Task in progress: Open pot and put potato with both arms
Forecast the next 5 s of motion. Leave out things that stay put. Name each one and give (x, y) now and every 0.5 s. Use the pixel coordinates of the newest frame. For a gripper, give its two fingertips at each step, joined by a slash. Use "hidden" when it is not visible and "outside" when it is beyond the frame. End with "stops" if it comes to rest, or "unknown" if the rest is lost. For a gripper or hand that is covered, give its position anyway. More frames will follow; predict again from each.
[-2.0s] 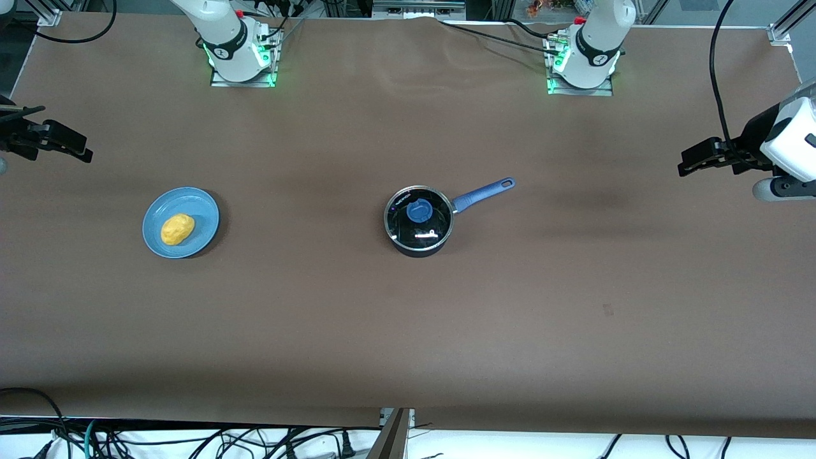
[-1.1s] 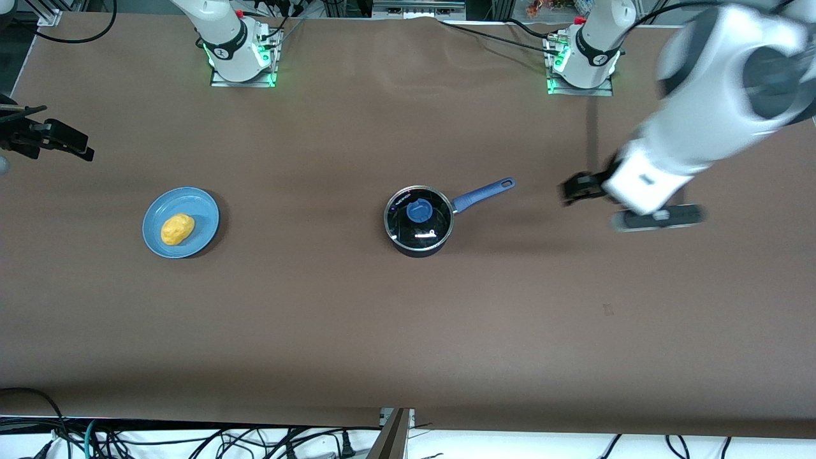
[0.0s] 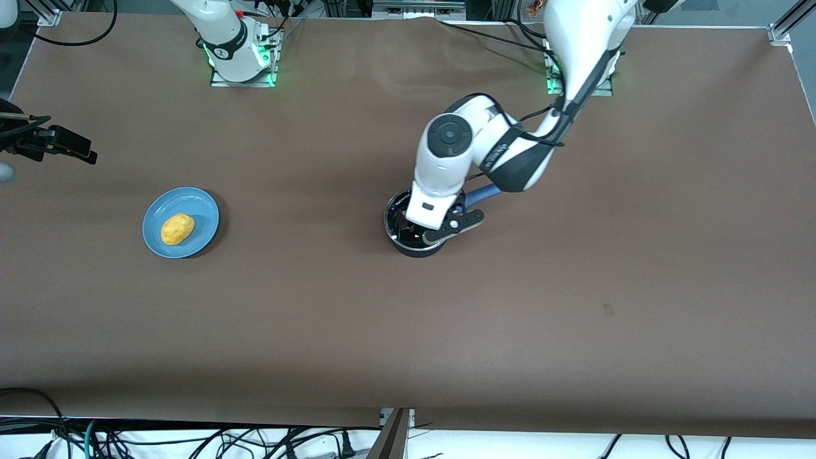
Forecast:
glass lid with blue knob: (418, 217) (418, 217) (418, 217) (418, 216) (417, 214) (417, 214) (417, 213) (430, 222) (444, 232) (475, 243) (600, 266)
robot's left gripper: (410, 228)/(443, 214) (405, 227)/(438, 215) (406, 227)/(436, 216) (412, 226)/(432, 219) (417, 226)/(429, 222) (409, 227)/(437, 216) (406, 217)/(438, 206) (411, 216)/(431, 209) (414, 217)/(430, 211) (467, 247)/(486, 243) (601, 270)/(619, 273)
robot's right gripper: (44, 157)/(93, 160) (41, 157)/(90, 160) (62, 164)/(109, 165) (70, 167)/(117, 168) (66, 169)/(112, 171) (68, 170)/(114, 172) (81, 174)/(130, 174) (81, 174)/(130, 174) (66, 172)/(114, 175) (82, 187)/(122, 203) (126, 210)/(156, 228)

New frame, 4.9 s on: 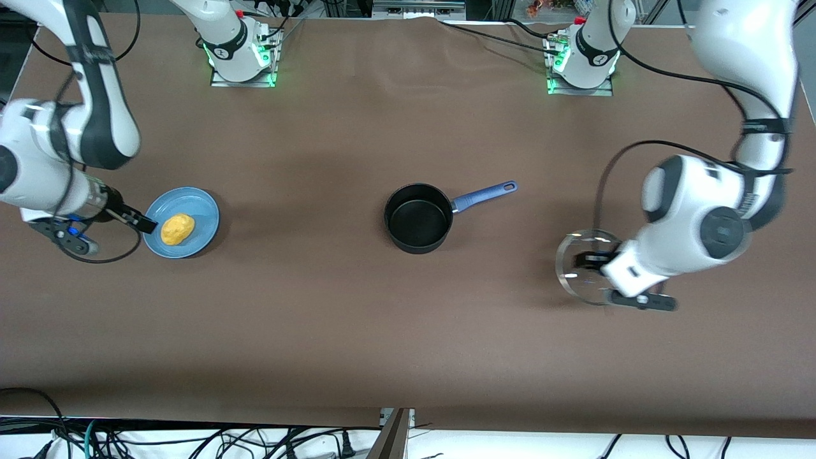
glass lid with blue knob: (592, 266) (649, 265) (636, 258) stops
yellow potato: (177, 229) (177, 229) (179, 227) (180, 223) (198, 215) (228, 202) (280, 195) (363, 194) (423, 197) (424, 208) (423, 213)
robot's left gripper: (586, 269)/(604, 271) (643, 266)/(660, 270) (631, 258)/(655, 263) (654, 247)/(691, 253) (686, 212)/(731, 212) (689, 198)/(736, 199) (671, 187)/(720, 186) (677, 182)/(726, 180) (684, 186)/(734, 183) (699, 191)/(749, 186) (700, 190)/(749, 186)
robot's right gripper: (120, 206)/(152, 225) (146, 215)/(173, 234) (152, 220)/(176, 239) (165, 217)/(185, 236) (169, 217)/(187, 233) (179, 199)/(199, 217) (282, 180)/(301, 202) (380, 183)/(392, 206) (412, 187)/(423, 210) (411, 204)/(421, 225) (412, 205)/(424, 231)

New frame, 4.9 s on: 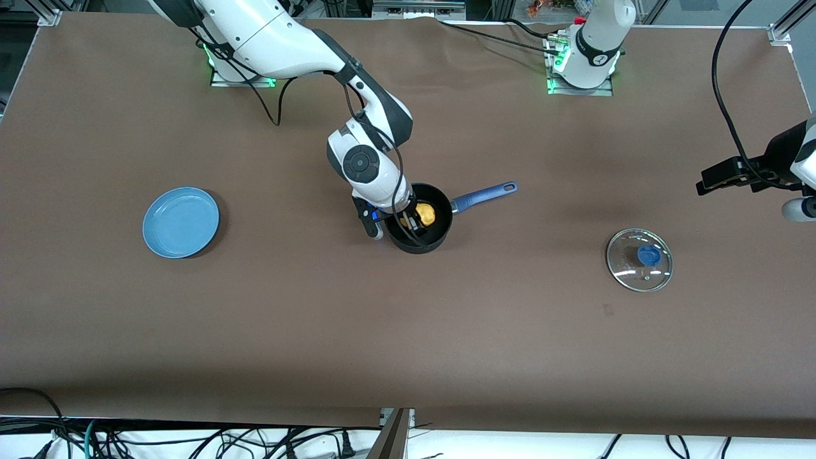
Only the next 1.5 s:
robot's right gripper: (412, 207)/(422, 228) (401, 202)/(416, 232) (332, 189)/(357, 220) (207, 188)/(249, 204)

